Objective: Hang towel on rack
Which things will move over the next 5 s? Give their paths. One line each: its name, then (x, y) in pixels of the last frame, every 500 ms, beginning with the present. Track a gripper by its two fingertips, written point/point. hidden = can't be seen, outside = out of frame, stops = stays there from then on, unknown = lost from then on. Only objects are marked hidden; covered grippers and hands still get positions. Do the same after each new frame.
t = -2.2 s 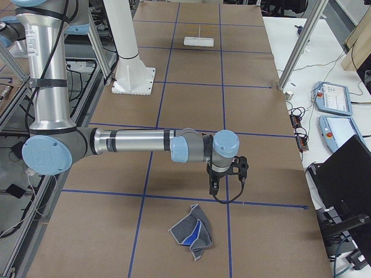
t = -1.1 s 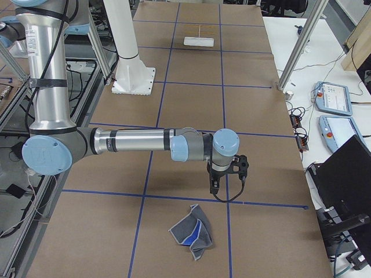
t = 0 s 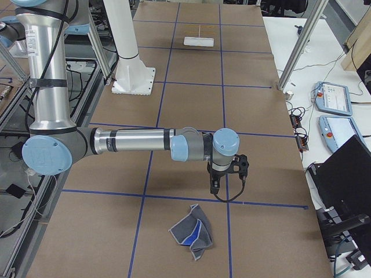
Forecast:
robot's right gripper: (214, 169)/(213, 189) (213, 170)/(212, 190) (212, 181)/(212, 200) (207, 203)/(209, 224) (203, 215)/(205, 236) (206, 216)/(208, 237) (206, 216)/(205, 237) (205, 217)/(204, 237) (204, 219)/(202, 237) (202, 222)/(201, 237) (203, 229)/(202, 232)

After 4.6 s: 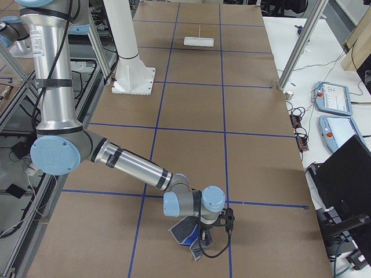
grey and blue towel: (193, 232) (195, 230) (203, 220) (222, 193) (235, 161) (237, 121) (237, 94) (233, 81) (230, 68) (228, 64) (229, 64)
robot's left gripper: outside outside outside outside outside (218, 12)/(224, 14) (215, 25)/(224, 26) (210, 41)/(220, 40) (210, 51)/(221, 47) (211, 50)/(222, 46) (210, 49)/(223, 44)
robot's right gripper: (202, 223)/(201, 237) (203, 229)/(203, 231) (208, 221)/(208, 222) (225, 192)/(225, 192) (237, 148)/(237, 149) (241, 101)/(241, 101) (238, 75)/(238, 76) (237, 59)/(237, 59) (230, 47)/(230, 47) (227, 40)/(227, 41) (228, 40)/(228, 41)

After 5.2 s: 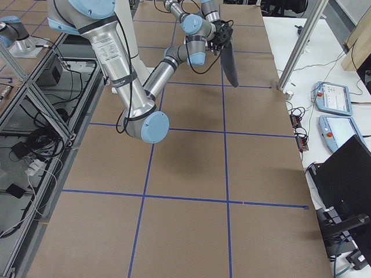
grey and blue towel: (230, 64) (230, 63) (228, 64) (227, 65) (223, 65) (227, 55) (230, 43) (231, 31) (226, 27) (218, 26) (210, 26)
robot's left gripper: (210, 49)/(223, 44) (208, 51)/(221, 46) (210, 51)/(217, 49) (214, 50)/(215, 50) (215, 50)/(215, 50) (223, 38)/(223, 37) (229, 22)/(230, 22) (227, 14)/(227, 14) (222, 12)/(222, 12) (212, 10)/(212, 10) (204, 9)/(204, 9)
robot's right gripper: (228, 40)/(228, 41) (229, 40)/(229, 40) (229, 41)/(228, 41) (228, 42)/(228, 42) (228, 40)/(226, 47) (228, 42)/(224, 59) (230, 51)/(227, 68) (232, 59)/(229, 76) (237, 78)/(237, 94) (239, 98)/(243, 112) (239, 106)/(244, 119)

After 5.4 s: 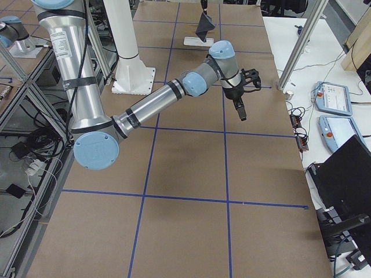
robot's left gripper: (200, 9)/(200, 9) (198, 11)/(198, 11) (197, 12)/(197, 12) (196, 14)/(196, 14) (196, 14)/(196, 14) (198, 13)/(199, 14) (197, 10)/(198, 11) (196, 5)/(196, 7) outside outside outside
robot's right gripper: (239, 106)/(244, 119) (239, 105)/(244, 119) (239, 105)/(244, 119) (239, 104)/(244, 118) (240, 104)/(245, 118) (240, 104)/(244, 118) (239, 103)/(244, 117) (240, 103)/(244, 118) (237, 112)/(243, 127) (224, 137)/(230, 154) (202, 158)/(203, 177)

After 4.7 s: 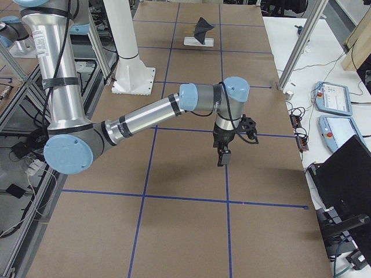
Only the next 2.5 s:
robot's right gripper: (214, 149)/(219, 166) (203, 156)/(203, 175) (195, 178)/(194, 198) (198, 179)/(194, 199) (203, 173)/(200, 193) (203, 173)/(200, 194)

